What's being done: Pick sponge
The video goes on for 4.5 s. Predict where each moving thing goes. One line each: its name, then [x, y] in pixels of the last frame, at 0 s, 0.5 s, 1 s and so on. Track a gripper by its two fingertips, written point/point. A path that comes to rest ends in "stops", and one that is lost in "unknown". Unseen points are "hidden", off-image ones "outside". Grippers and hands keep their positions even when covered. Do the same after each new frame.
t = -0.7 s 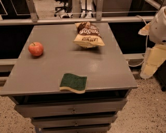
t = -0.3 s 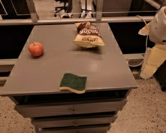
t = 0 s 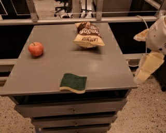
green and yellow sponge: [73, 83] [73, 83] [73, 83] [73, 83] [73, 83] [73, 83] [73, 83] [73, 83] [72, 82] [71, 75]
robot gripper: [134, 38]/[136, 82] [124, 49]/[122, 91] [121, 52]/[118, 93] [117, 52]/[113, 94] [105, 55]/[97, 96] [96, 58]/[89, 98] [87, 61]/[80, 100] [78, 67]/[72, 98] [73, 72]/[70, 91] [72, 66]/[70, 82]

